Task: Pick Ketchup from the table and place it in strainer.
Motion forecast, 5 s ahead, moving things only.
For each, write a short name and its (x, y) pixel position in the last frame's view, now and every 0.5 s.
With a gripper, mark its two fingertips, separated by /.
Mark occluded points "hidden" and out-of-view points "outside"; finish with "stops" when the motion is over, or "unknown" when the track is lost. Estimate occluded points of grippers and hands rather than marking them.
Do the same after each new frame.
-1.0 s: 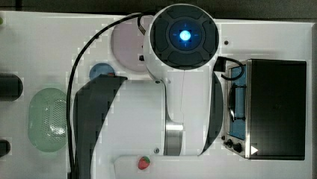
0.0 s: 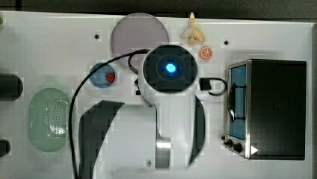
red ketchup bottle: hidden hidden hidden hidden (149, 96) (147, 92) (127, 95) (93, 105) (59, 116) (49, 121) (54, 122)
gripper: (172, 108)/(147, 90) (169, 110)/(146, 106) (164, 101)/(142, 102) (162, 103)/(142, 105) (160, 105)/(146, 106) (161, 97)/(145, 98) (140, 90)/(121, 90) (85, 106)/(65, 106) (48, 125)/(29, 125) (58, 128)/(34, 125) (75, 121)/(51, 114)

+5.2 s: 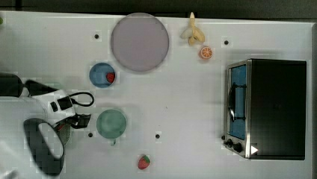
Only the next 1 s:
gripper: (83, 118)/(58, 107) (137, 100)/(109, 73) (214, 115)/(199, 82)

